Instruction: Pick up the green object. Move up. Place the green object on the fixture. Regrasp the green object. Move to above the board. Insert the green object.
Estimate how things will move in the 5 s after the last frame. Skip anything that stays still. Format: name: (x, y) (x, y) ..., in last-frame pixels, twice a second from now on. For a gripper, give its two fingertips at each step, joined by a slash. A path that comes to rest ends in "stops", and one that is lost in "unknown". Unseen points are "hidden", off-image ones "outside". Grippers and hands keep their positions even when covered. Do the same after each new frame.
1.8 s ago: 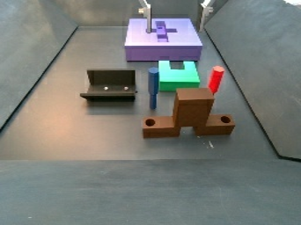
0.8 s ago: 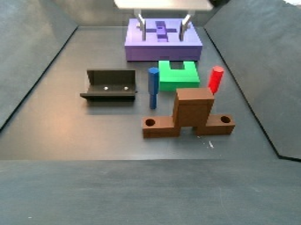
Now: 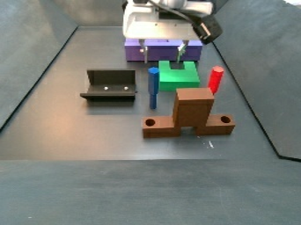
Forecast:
green U-shaped block: (178, 76) (174, 76) (175, 76) (175, 74) (175, 68) (175, 62) (166, 53) (151, 43) (137, 31) (123, 23) (114, 31)
gripper: (146, 61)/(174, 61) (149, 68)/(166, 68) (151, 68)/(164, 68) (152, 67)/(164, 67) (151, 67)/(164, 67) (151, 52)/(165, 52) (144, 47)/(157, 48) (126, 30)/(141, 31) (112, 6)/(127, 6) (99, 5)/(114, 6) (89, 16)/(105, 18)

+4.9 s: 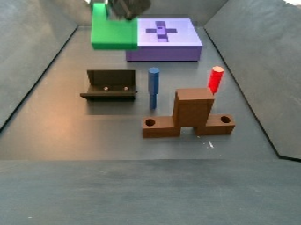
green U-shaped block: (115, 28) (111, 42) (107, 57) (105, 69) (108, 73) (109, 75) stops
gripper: (91, 11)/(107, 13) (84, 33)/(100, 34) (80, 43)/(96, 44) (82, 49)/(98, 51) (79, 54)/(107, 56) (73, 49)/(107, 52) (67, 41)/(102, 43) (64, 40)/(100, 41) (64, 42)/(101, 43) (69, 45)/(105, 47) (73, 48)/(109, 51)

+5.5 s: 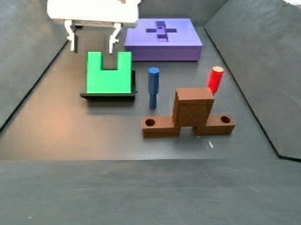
green U-shaped block: (109, 75) (109, 75) (109, 75) (109, 75) (108, 74) (105, 72) (102, 64) (98, 48) (92, 23) hidden hidden
gripper: (74, 51)/(109, 54) (73, 52)/(107, 55) (73, 64)/(107, 65) (75, 64)/(109, 65) (83, 65)/(103, 66) (83, 61)/(98, 62) (83, 61)/(97, 62) (80, 58)/(95, 59) (66, 9)/(84, 10) outside outside

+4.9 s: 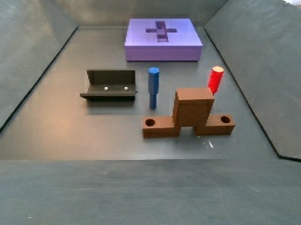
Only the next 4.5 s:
green U-shaped block: hidden hidden hidden (166, 0) (162, 4) (161, 14) (162, 16) (163, 19) (164, 20) (164, 22)
gripper: outside outside outside outside outside (144, 2)/(155, 4) (144, 4)/(156, 6) (146, 7)/(157, 9) (146, 7)/(157, 9) (147, 12)/(158, 13)

